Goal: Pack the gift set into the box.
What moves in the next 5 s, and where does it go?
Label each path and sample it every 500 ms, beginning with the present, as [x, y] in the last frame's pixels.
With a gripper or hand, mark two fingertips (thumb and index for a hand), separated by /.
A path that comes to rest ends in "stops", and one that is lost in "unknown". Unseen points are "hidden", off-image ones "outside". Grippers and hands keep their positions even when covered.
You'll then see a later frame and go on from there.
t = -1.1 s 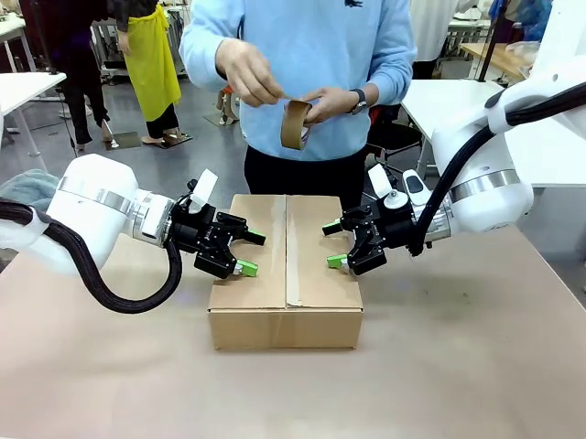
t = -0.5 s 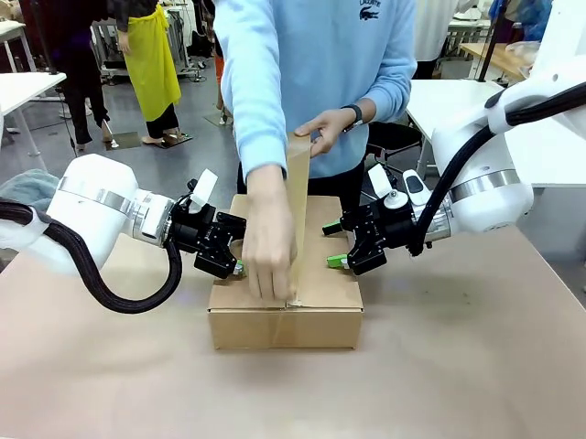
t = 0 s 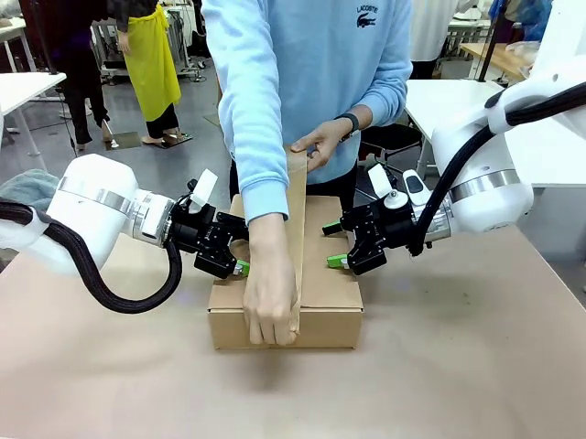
brown packing tape roll: [295, 165] [295, 166] [293, 171] [292, 172] [291, 171] [292, 167] hidden hidden hidden [295, 193] [295, 194]
hand on the left: [295, 335]/[285, 344] [296, 336]/[282, 352] [333, 307]/[295, 333] [340, 278]/[298, 314] [339, 249]/[299, 295] [336, 223]/[298, 265] [334, 216]/[297, 256] [332, 214]/[297, 255] [330, 209]/[298, 249] [319, 189]/[297, 225] [310, 173]/[297, 204]
hand on the right: [291, 148]/[305, 168] [291, 150]/[305, 170] [288, 152]/[302, 172] [288, 153]/[301, 173] [289, 154]/[300, 175] [295, 153]/[303, 177] [298, 151]/[304, 169] [297, 163]/[305, 175] [297, 173]/[306, 184] [298, 184]/[307, 192] [296, 189]/[306, 195]

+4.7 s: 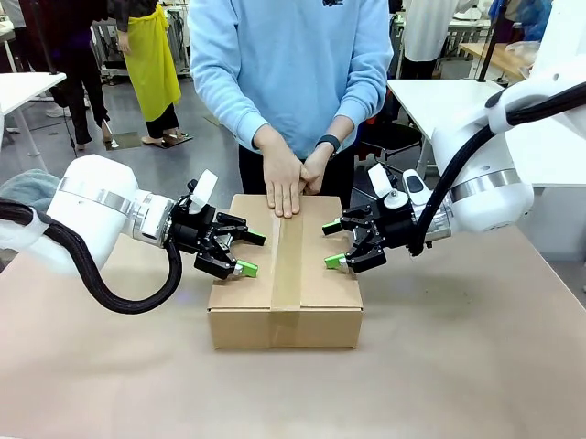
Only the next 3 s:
brown packing tape roll: [295, 193] [296, 195] [309, 191] [331, 200] hidden hidden hidden
hand on the left: [311, 178]/[296, 212] [309, 169]/[299, 198] [297, 187]/[290, 205] [275, 200]/[269, 215] outside [238, 207]/[233, 220] [251, 203]/[246, 218]
hand on the right: [299, 188]/[307, 195] [294, 189]/[306, 195] [310, 189]/[319, 195] [330, 195]/[338, 205] [346, 206]/[354, 218] [354, 210]/[361, 223] [360, 211]/[367, 223]
robot's left gripper: [258, 273]/[266, 243] [258, 273]/[266, 243] [258, 273]/[266, 242] [258, 273]/[266, 242] [244, 252]/[256, 220] [87, 192]/[100, 162] [96, 190]/[109, 160]
robot's right gripper: [323, 233]/[325, 263] [323, 233]/[325, 263] [323, 233]/[325, 263] [323, 233]/[325, 263] [329, 209]/[331, 238] [457, 141]/[452, 148] [451, 142]/[445, 150]

